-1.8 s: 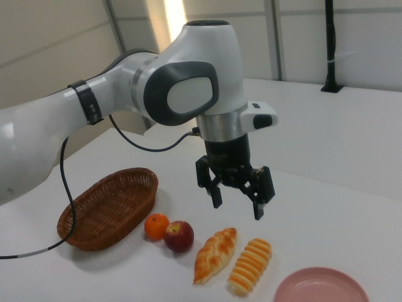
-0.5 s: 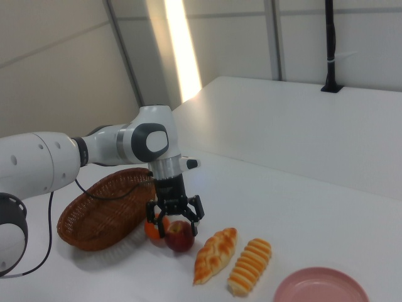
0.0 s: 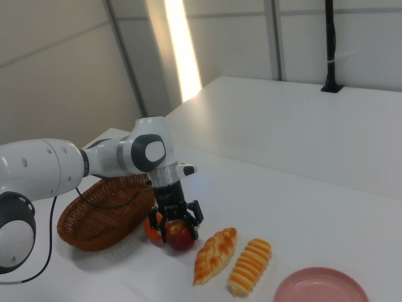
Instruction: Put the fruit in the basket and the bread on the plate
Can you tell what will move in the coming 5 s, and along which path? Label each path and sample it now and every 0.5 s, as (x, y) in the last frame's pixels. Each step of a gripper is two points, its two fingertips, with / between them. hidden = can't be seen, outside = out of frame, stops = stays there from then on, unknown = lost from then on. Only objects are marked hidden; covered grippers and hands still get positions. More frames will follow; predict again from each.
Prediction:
red apple: (180, 235) (152, 220) (123, 205) (106, 198) (103, 201) (99, 204) (115, 205) (110, 205) hidden hidden hidden
braided bread: (215, 255) (215, 255) (215, 255) (215, 255) (215, 255) (215, 255) (215, 255) (215, 255) (235, 263) (262, 272) (288, 282)
gripper: (195, 239)/(167, 241) (196, 222)/(170, 225) (143, 187)/(118, 190) (126, 210)/(103, 215) (125, 208)/(101, 214) (154, 190)/(130, 193) (209, 235)/(184, 234) (218, 255)/(197, 256) (213, 257)/(205, 257) (226, 233)/(221, 232) (279, 276)/(275, 274)

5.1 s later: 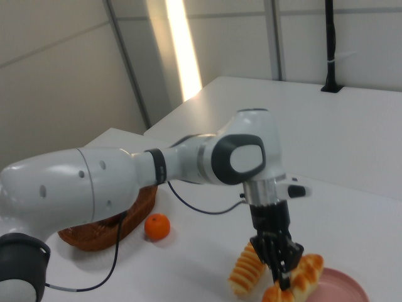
orange: (157, 226) (157, 226) (157, 226) (157, 226) (157, 226) (158, 225) (160, 219) (163, 212) (159, 203) (133, 183) (127, 183)
braided bread: (293, 284) (297, 290) (300, 296) stops
gripper: (285, 287)/(280, 285) outside/(281, 301) (280, 263)/(253, 254) (202, 218)/(177, 215) (173, 221)/(147, 218) (165, 223)/(139, 221) (169, 224)/(146, 223) (170, 224)/(150, 223) (173, 200)/(153, 198) (135, 174)/(117, 172) (148, 182)/(128, 180)

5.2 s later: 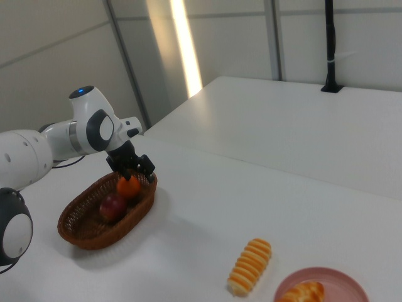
orange: (128, 187) hidden hidden hidden hidden hidden hidden hidden (117, 191) stops
striped bread roll: (250, 267) (250, 267) (250, 267) (262, 266) (277, 265) (296, 269) (326, 290) (342, 296) (354, 297) (359, 298) (359, 298)
gripper: (151, 181)/(130, 179) (192, 192)/(171, 188) (250, 240)/(225, 233) (258, 263)/(235, 259) (262, 258)/(254, 255) (301, 268)/(294, 263) (333, 296)/(326, 292) (340, 281)/(317, 264) (284, 208)/(255, 190) (259, 188)/(230, 174) (255, 193)/(226, 178)

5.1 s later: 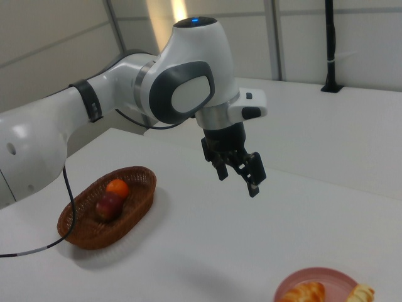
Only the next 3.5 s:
gripper: (254, 194)/(226, 179) (257, 203)/(229, 187) (259, 205)/(231, 189) (259, 205)/(231, 189) (259, 205)/(231, 189) (258, 204)/(230, 188) (255, 207)/(227, 191) (254, 207)/(226, 191)

